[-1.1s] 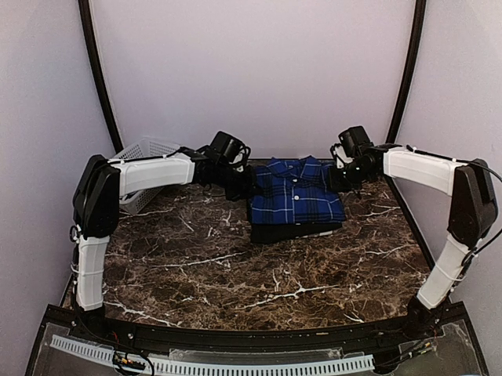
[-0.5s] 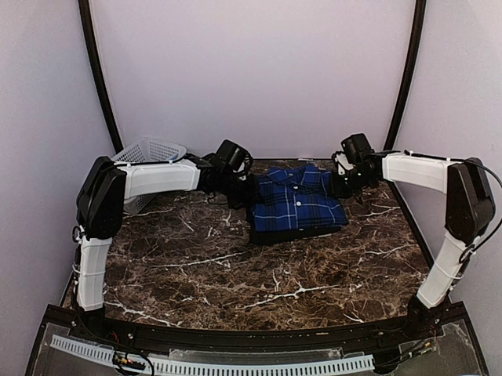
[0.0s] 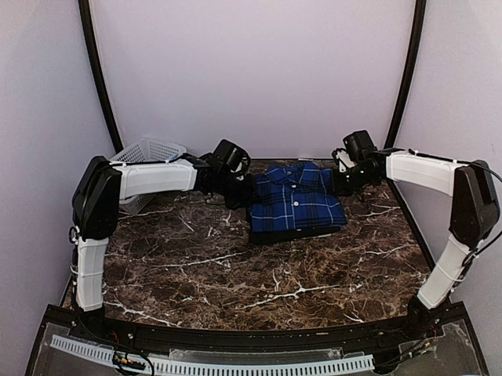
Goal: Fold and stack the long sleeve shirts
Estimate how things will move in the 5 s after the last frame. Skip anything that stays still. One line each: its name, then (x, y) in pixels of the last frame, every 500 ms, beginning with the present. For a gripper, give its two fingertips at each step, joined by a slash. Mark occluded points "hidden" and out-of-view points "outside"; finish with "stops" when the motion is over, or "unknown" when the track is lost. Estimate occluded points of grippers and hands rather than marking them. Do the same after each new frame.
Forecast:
blue plaid shirt: (296, 199) (292, 208) (291, 209) (290, 209) (290, 209) (290, 209) (289, 208) (280, 199) (263, 181) (252, 169) (249, 165)
folded black shirt: (293, 215) (293, 215) (293, 215) (293, 215) (293, 215) (293, 215) (291, 213) (282, 205) (265, 187) (253, 175) (250, 172)
left gripper: (260, 197)/(260, 201) (256, 204)/(255, 210) (249, 203)/(247, 212) (243, 201)/(240, 212) (235, 195)/(234, 205) (224, 182)/(224, 192) (214, 174)/(214, 184) (206, 172)/(206, 182) (202, 173)/(202, 183) (198, 173)/(198, 183) (196, 174)/(196, 185)
right gripper: (329, 187)/(329, 190) (328, 193)/(328, 198) (324, 206)/(324, 213) (321, 213)/(322, 222) (311, 220)/(313, 231) (295, 242)/(298, 256) (285, 247)/(288, 261) (276, 229)/(278, 241) (257, 205)/(260, 216) (243, 190)/(246, 200) (237, 185)/(240, 195)

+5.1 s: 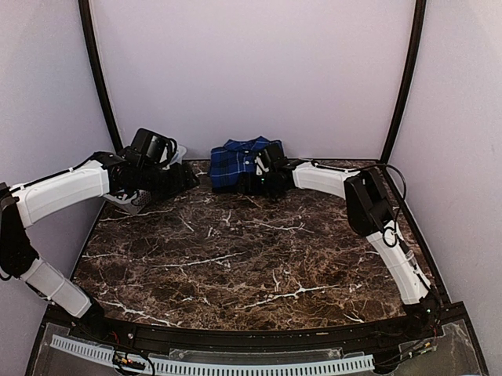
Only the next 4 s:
left gripper: (196, 175)/(196, 186) (198, 173)/(198, 184) (202, 173)/(202, 184) (207, 173)/(206, 185) stops
right gripper: (236, 184)/(238, 193) (241, 185)/(244, 194) (267, 179)/(272, 192) (299, 173)/(308, 190) (324, 169)/(335, 191) (327, 173)/(336, 193) stops

